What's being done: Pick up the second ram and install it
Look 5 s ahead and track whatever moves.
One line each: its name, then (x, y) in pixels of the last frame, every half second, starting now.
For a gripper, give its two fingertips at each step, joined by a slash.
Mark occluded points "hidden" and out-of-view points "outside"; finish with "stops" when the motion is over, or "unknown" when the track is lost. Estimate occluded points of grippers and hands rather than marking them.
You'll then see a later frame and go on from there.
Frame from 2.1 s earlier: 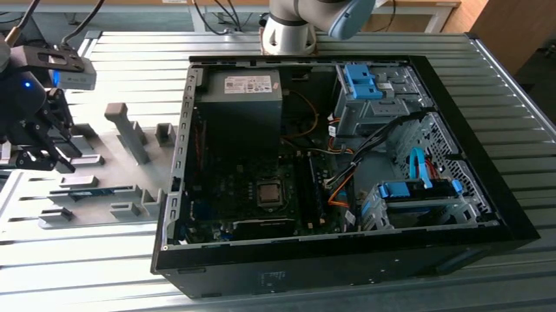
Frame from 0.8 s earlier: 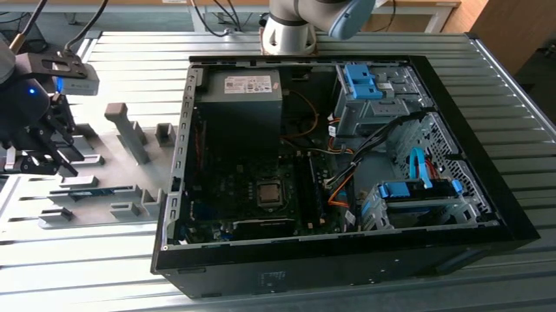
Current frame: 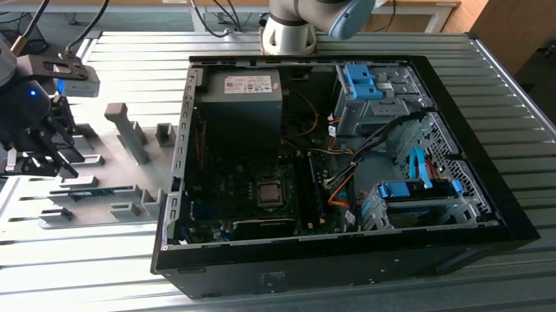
gripper: (80, 166)/(75, 181) (81, 169)/(76, 183) (82, 170)/(77, 185) (82, 171)/(77, 185) (83, 171)/(77, 185) (83, 171)/(78, 185) (83, 172)/(78, 186) (84, 173)/(78, 187) (84, 176)/(79, 190) (84, 179)/(79, 193) (87, 181)/(82, 195)

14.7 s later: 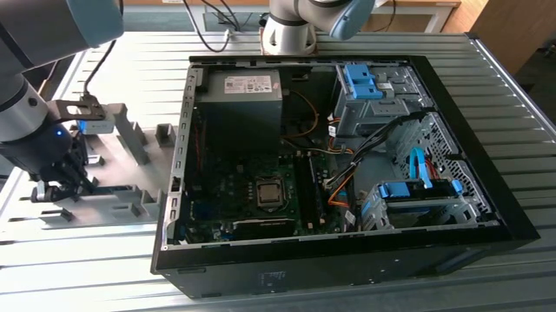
green RAM stick: (90, 192) (88, 190) (86, 188) (85, 186) (85, 186) (84, 185) (84, 185) (83, 185) (83, 184) stops
gripper: (90, 194)/(89, 196) (86, 191)/(86, 193) (84, 188)/(83, 190) (83, 188)/(83, 190) (83, 188)/(82, 190) (83, 187)/(82, 189) (82, 187)/(82, 189) (82, 187)/(81, 189) (82, 186)/(81, 188) stops

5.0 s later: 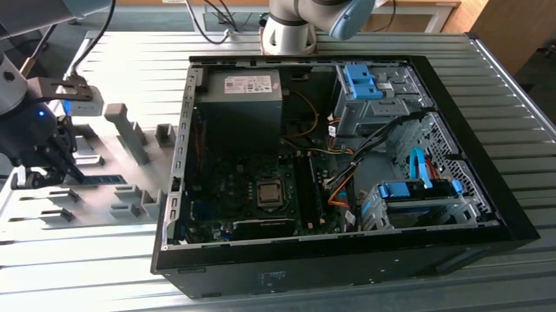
green RAM stick: (80, 181) (79, 180) (77, 178) (76, 177) (75, 175) (74, 174) (73, 173) (72, 171) (71, 169) (69, 167) (68, 165)
gripper: (79, 184)/(78, 186) (77, 182)/(77, 184) (76, 181)/(75, 183) (75, 179)/(74, 181) (73, 178)/(72, 180) (72, 177)/(71, 179) (71, 175)/(70, 178) (69, 174)/(69, 176) (68, 173)/(67, 175) (66, 171)/(65, 173) (65, 169)/(64, 171)

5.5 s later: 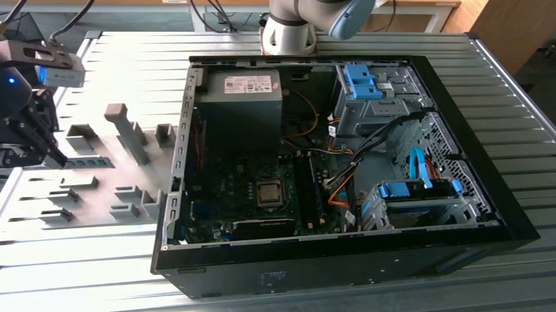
green RAM stick: (66, 164) (64, 162) (62, 161) (60, 159) (58, 157) (57, 155) (55, 153) (53, 152) (51, 149) (48, 146) (45, 144)
gripper: (63, 168)/(62, 170) (61, 166)/(60, 168) (59, 164)/(58, 166) (57, 162)/(56, 164) (55, 160)/(54, 162) (53, 158)/(52, 161) (52, 156)/(50, 159) (50, 155)/(49, 157) (49, 154)/(48, 156) (46, 151)/(45, 153) (43, 148)/(42, 150)

